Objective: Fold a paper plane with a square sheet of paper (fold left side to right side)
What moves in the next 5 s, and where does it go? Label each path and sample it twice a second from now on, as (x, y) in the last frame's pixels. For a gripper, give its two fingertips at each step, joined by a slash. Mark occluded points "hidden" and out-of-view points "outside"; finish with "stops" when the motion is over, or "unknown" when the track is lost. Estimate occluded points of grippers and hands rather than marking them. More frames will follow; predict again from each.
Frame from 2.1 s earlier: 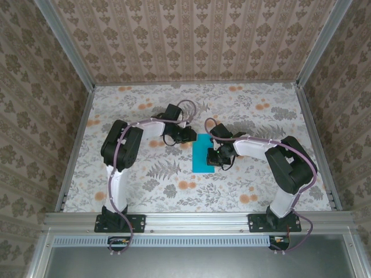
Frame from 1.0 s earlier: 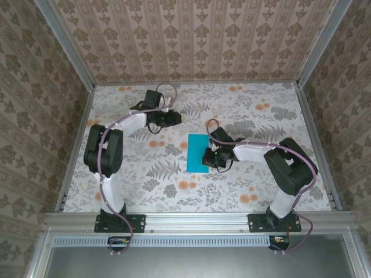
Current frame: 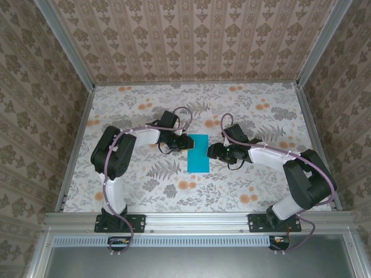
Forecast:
robot's left gripper: (190, 148)/(193, 148) (189, 150)/(193, 149) (189, 150)/(193, 149) (183, 143)/(191, 142) (184, 153)/(196, 159) (197, 163)/(208, 176) (198, 161)/(209, 176) (198, 161)/(204, 170) (201, 164)/(203, 166) (200, 161)/(200, 162) (201, 161)/(202, 161)
robot's right gripper: (209, 155)/(219, 158) (206, 161)/(214, 164) (202, 159)/(209, 163) (201, 153)/(206, 157) (201, 145)/(205, 148) (201, 146)/(204, 149) (201, 146)/(204, 148) (201, 146)/(204, 149) (202, 147)/(205, 150) (204, 137)/(211, 142) (216, 151)/(218, 153)

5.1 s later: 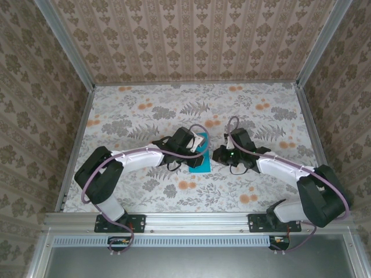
robot's left gripper: (201, 160)/(202, 160) (200, 161)/(200, 161) (197, 160)/(198, 160) (194, 159)/(194, 159) (191, 159)/(191, 159) stops
robot's right gripper: (212, 157)/(213, 157) (206, 167)/(207, 168) stops

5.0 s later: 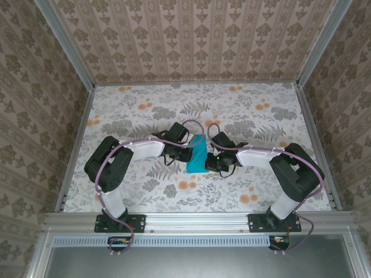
robot's left gripper: (189, 157)/(189, 157) (189, 157)/(189, 158) (189, 157)/(190, 158) (189, 157)/(190, 158) (190, 158)/(190, 158) (190, 158)/(191, 158) (190, 158)/(191, 158) (191, 158)/(191, 158) (190, 158)/(192, 159) (188, 151)/(192, 152) (194, 165)/(198, 165)
robot's right gripper: (207, 168)/(207, 168) (207, 168)/(207, 168) (207, 168)/(207, 168) (207, 168)/(207, 168) (205, 166)/(205, 166) (198, 156)/(198, 156) (195, 155)/(195, 155) (197, 158)/(197, 158) stops

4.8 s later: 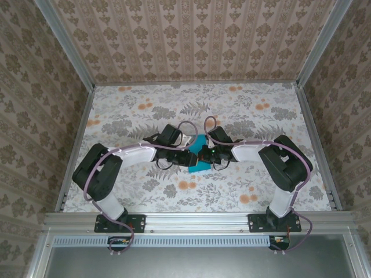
robot's left gripper: (193, 163)/(197, 163) (194, 167)/(198, 167) (193, 169)/(197, 169) (193, 170)/(196, 171) (193, 171)/(196, 171) (193, 171)/(196, 171) (193, 171)/(196, 171) (193, 171)/(196, 171) (193, 171)/(196, 171) (193, 170)/(196, 171) (195, 167)/(198, 168)
robot's right gripper: (198, 159)/(198, 159) (199, 160)/(199, 160) (199, 160)/(199, 160) (200, 158)/(200, 158) (197, 161)/(197, 161) (197, 163)/(197, 163) (199, 161)/(199, 161) (206, 156)/(207, 156) (212, 151)/(212, 151) (201, 156)/(202, 156) (202, 158)/(202, 158)

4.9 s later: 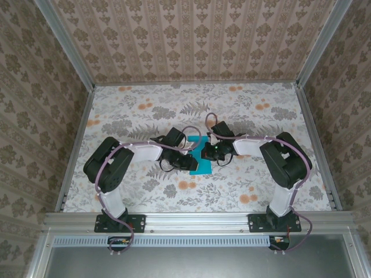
blue folded paper: (199, 155) (199, 155) (199, 155) (198, 156) (198, 156) (198, 155) (198, 155) (198, 154) (200, 142) (201, 120) (200, 110)
robot's left gripper: (194, 169)/(197, 170) (197, 168)/(199, 168) (194, 171)/(196, 172) (190, 176)/(192, 176) (182, 172)/(187, 172) (186, 158)/(192, 158) (189, 156)/(190, 156) (187, 155)/(188, 155) (179, 149)/(187, 148) (173, 125)/(181, 122) (187, 121)/(191, 120)
robot's right gripper: (202, 158)/(202, 158) (202, 158)/(202, 158) (202, 158)/(202, 158) (202, 158)/(202, 158) (201, 157)/(202, 157) (205, 149)/(215, 151) (201, 153)/(211, 156) (195, 155)/(202, 158) (196, 152)/(196, 152) (203, 120)/(203, 120) (196, 114)/(196, 114)

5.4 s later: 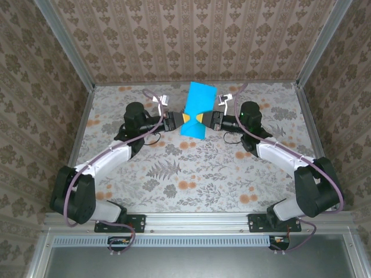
blue folded paper: (198, 109) (192, 122) (185, 135) (184, 151) (192, 152) stops
robot's left gripper: (188, 118)/(189, 118) (186, 129)/(186, 129) (179, 142)/(179, 142) (185, 153)/(185, 153) (196, 155)/(201, 157) (185, 140)/(193, 140) (177, 150)/(185, 148) (179, 154)/(187, 151) (181, 157)/(188, 155) (183, 157)/(188, 155) (184, 158)/(184, 157)
robot's right gripper: (197, 117)/(197, 117) (223, 122)/(233, 124) (255, 134)/(271, 139) (257, 136)/(273, 141) (247, 140)/(263, 145) (222, 144)/(233, 147) (195, 135)/(202, 136) (195, 139)/(201, 140) stops

